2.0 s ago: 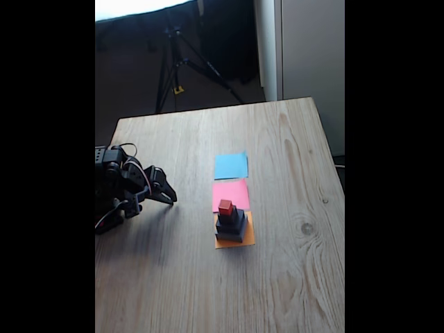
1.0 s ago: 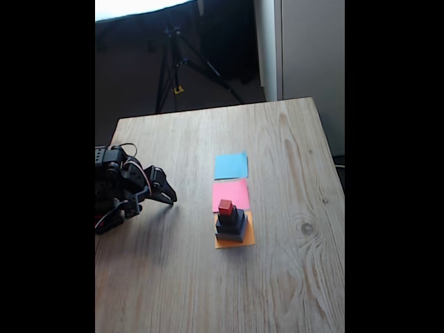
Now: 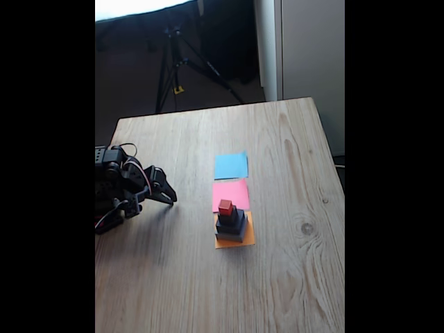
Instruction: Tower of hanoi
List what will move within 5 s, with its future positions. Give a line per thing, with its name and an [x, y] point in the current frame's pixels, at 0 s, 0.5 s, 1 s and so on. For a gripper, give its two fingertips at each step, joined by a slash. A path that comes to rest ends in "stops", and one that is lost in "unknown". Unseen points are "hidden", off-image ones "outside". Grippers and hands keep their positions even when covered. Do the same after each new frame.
black robot gripper: [173, 203]/[176, 200] [173, 203]/[176, 200] [173, 203]/[176, 200] [173, 203]/[176, 200] [173, 203]/[176, 200] [173, 203]/[176, 200] [173, 202]/[176, 199] [175, 199]/[179, 196] [178, 196]/[182, 192] [186, 183]/[191, 172] [194, 170]/[201, 153]

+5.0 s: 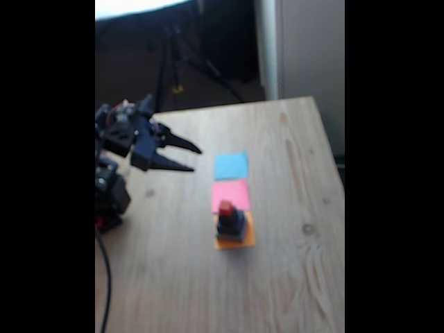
small red cube: [225, 207] [225, 207] [225, 207] [225, 207] [225, 207] [225, 207] [225, 207] [224, 207] [227, 200] [215, 168] [179, 126]
black robot gripper: [194, 170]/[201, 153] [203, 192]/[211, 171] [212, 214]/[221, 190] [219, 215]/[226, 192] [223, 215]/[230, 193] [226, 214]/[232, 195] [226, 214]/[230, 199] [226, 214]/[229, 202] [229, 208]/[231, 195] [217, 177]/[219, 164] [182, 135]/[183, 123]

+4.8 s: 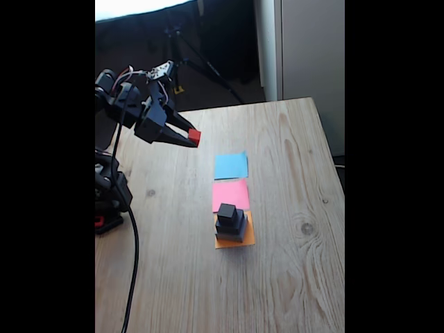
small red cube: [194, 137] [180, 130] [200, 156] [212, 177] [222, 185] [223, 190] [223, 194] stops
black robot gripper: [196, 146]/[198, 134] [182, 139]/[184, 128] [202, 164]/[203, 154] [216, 183]/[216, 174] [225, 192]/[224, 182] [226, 196]/[225, 185] [225, 200]/[223, 188] [227, 197]/[225, 183] [228, 194]/[227, 178] [215, 182]/[215, 170] [192, 165]/[192, 160]

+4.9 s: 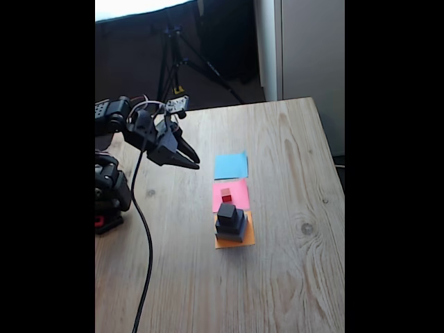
small black cube: [228, 214] [228, 214] [228, 214] [228, 214] [228, 214] [228, 214] [228, 214] [228, 214] [228, 213] [228, 212] [228, 204]
black robot gripper: [199, 167]/[199, 162] [162, 157]/[164, 151] [182, 194]/[194, 169] [210, 212]/[218, 182] [219, 217]/[226, 188] [220, 219]/[228, 192] [221, 222]/[230, 196] [222, 222]/[231, 199] [223, 221]/[231, 204] [224, 220]/[231, 204] [225, 212]/[231, 195]

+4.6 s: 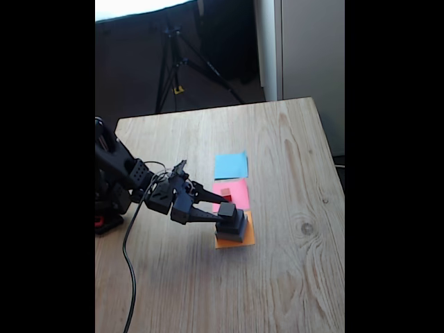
small black cube: [228, 212] [228, 202] [221, 183] [180, 135] [170, 110] [198, 139] [215, 157] [224, 162] [226, 164] stops
black robot gripper: [224, 220]/[231, 204] [226, 210]/[231, 193] [219, 192]/[223, 175] [178, 144]/[182, 128] [171, 119]/[171, 104] [201, 144]/[199, 136] [219, 162]/[215, 153] [227, 167]/[223, 158] [228, 170]/[223, 160] [228, 169]/[222, 157] [217, 160]/[213, 151]

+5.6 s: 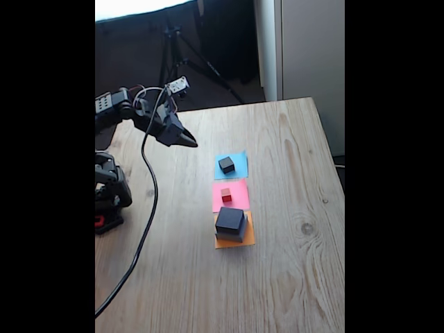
black robot gripper: [197, 146]/[196, 142] [168, 137]/[168, 133] [190, 169]/[190, 157] [206, 191]/[206, 174] [214, 199]/[214, 182] [218, 203]/[218, 185] [223, 203]/[221, 185] [225, 201]/[224, 184] [226, 200]/[225, 184] [228, 200]/[226, 186] [229, 199]/[227, 188]

